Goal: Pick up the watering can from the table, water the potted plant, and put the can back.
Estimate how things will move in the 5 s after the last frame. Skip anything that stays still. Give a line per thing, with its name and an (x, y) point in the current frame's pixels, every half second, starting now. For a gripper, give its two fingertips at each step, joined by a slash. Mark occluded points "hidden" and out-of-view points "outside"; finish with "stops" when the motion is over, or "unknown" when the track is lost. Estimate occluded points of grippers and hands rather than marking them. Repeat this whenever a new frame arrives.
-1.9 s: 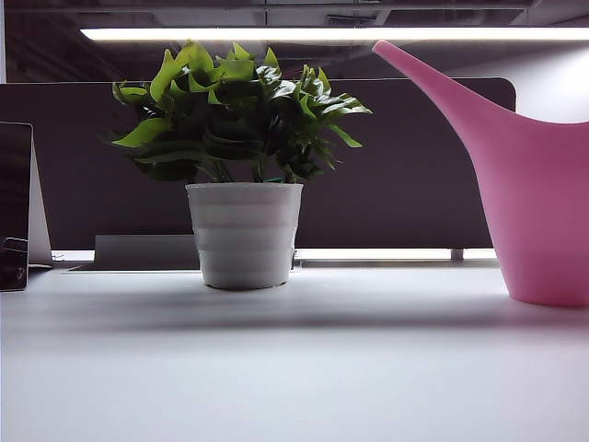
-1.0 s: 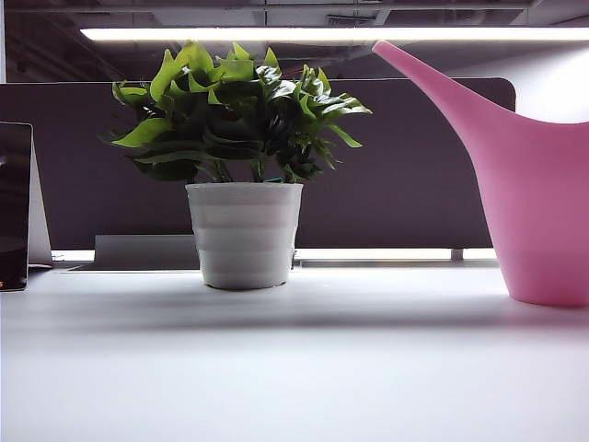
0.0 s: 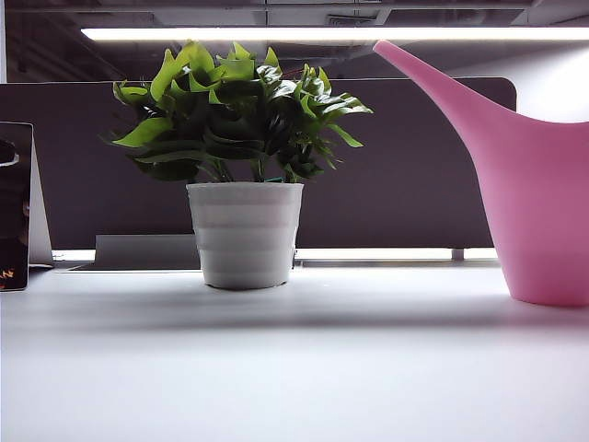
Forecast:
pink watering can: (537, 185) (537, 185) (537, 185) (537, 185) (537, 185) (540, 184) (533, 127) (516, 82) (505, 60) (521, 32) (528, 37)
robot's left gripper: (21, 158)/(21, 158) (21, 158)/(21, 158) (21, 158)/(21, 158) (21, 158)/(21, 158) (21, 158)/(21, 158) (21, 158)/(21, 158) (14, 159)/(14, 159) outside outside stops
robot's right gripper: outside outside outside outside outside outside outside (581, 44)/outside outside outside outside

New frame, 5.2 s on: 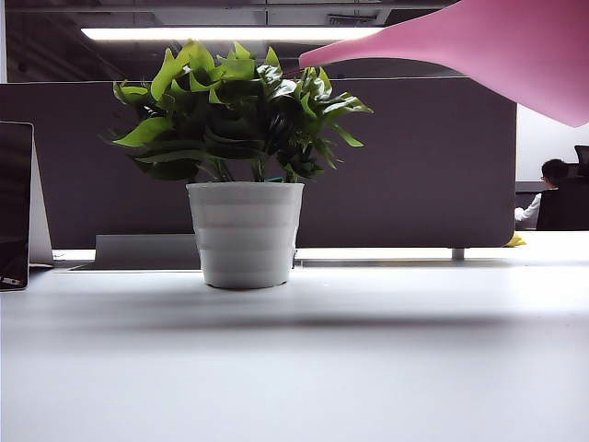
pink watering can: (530, 39) (533, 26) (526, 16) (520, 13) (521, 15) (569, 26) (556, 114) (553, 169) (546, 182) (546, 185) (547, 188)

